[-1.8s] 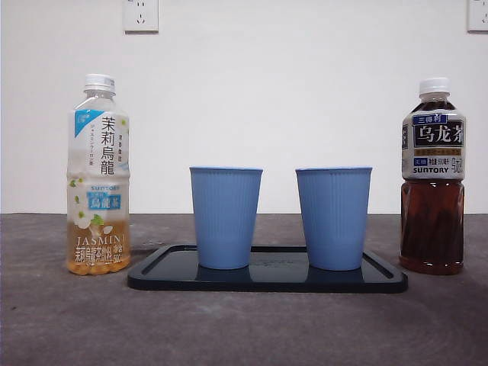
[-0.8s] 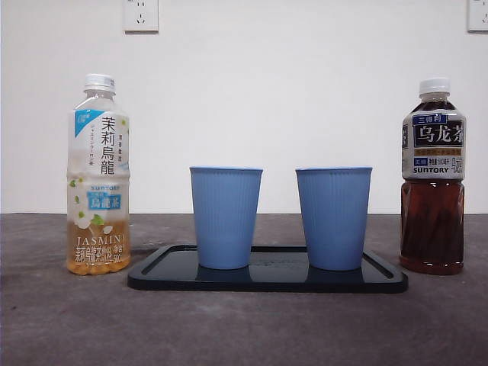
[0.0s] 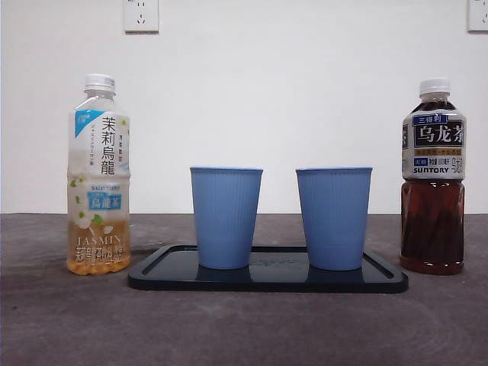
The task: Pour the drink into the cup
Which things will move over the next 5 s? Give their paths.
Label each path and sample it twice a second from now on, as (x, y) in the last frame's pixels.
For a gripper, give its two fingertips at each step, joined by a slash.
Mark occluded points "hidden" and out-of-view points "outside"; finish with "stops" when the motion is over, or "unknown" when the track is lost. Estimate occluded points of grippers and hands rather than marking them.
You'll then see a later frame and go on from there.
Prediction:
dark oolong tea bottle: (433, 178) (433, 178) (433, 178) (433, 178) (433, 178) (433, 178) (433, 178) (433, 178) (433, 177) (443, 154) (449, 131)
left gripper: outside outside outside outside outside (42, 0)/(24, 11) (51, 0)/(30, 19) (52, 0)/(31, 19) (52, 0)/(31, 19) (49, 0)/(29, 23) (47, 0)/(27, 26)
right gripper: outside outside outside outside (461, 59)/(486, 95) (427, 106)/(483, 134) (404, 132)/(459, 152) (392, 148)/(443, 164) (400, 149)/(431, 161) (404, 140)/(432, 148) (406, 134)/(431, 139)

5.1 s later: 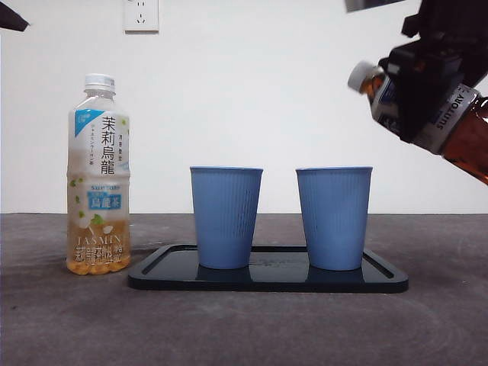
dark oolong tea bottle: (444, 123) (448, 124) (446, 124) (443, 118) (462, 81) (480, 59) (459, 130) (434, 155) (428, 174) (445, 178) (447, 178)
right gripper: (405, 140)/(427, 142) (426, 158)/(433, 153) (431, 162)/(436, 155) (415, 147)/(428, 141) (428, 98)/(448, 98) (453, 59)/(479, 69) (421, 107)/(452, 122) (396, 132)/(428, 140) (389, 151)/(421, 155) (408, 154)/(439, 158) (409, 154)/(442, 159)

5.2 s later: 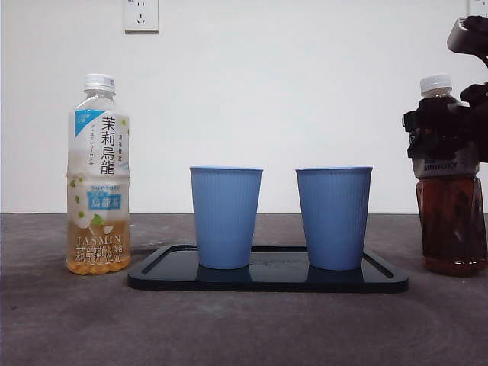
light jasmine tea bottle: (98, 177) (98, 177) (98, 177) (98, 177) (98, 177) (98, 177) (98, 177) (98, 177) (73, 180) (59, 151) (78, 132)
left gripper: outside outside outside outside (52, 47)/(5, 89) (93, 127)/(32, 153) (126, 158)/(71, 169) (134, 168)/(95, 175) (112, 176)/(75, 178) (94, 164)/(63, 162) (102, 158)/(87, 152)
right gripper: (408, 153)/(442, 159) (397, 148)/(460, 153) (424, 127)/(478, 135) (449, 114)/(486, 126) outside outside outside outside outside outside outside

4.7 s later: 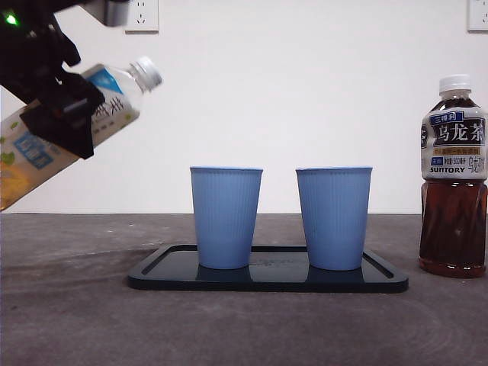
light jasmine tea bottle: (59, 133) (89, 130) (100, 123) (103, 120) (91, 110) (90, 73) (87, 143) (95, 164) (95, 177) (88, 178) (88, 178)
left gripper: (89, 156)/(65, 151) (110, 159)/(100, 153) (100, 160)/(106, 156) (107, 162)/(110, 154) (116, 138)/(101, 127) (120, 86)/(79, 81) (119, 143)/(84, 146) (127, 164)/(91, 164) (135, 159)/(86, 160) (118, 65)/(47, 84) outside

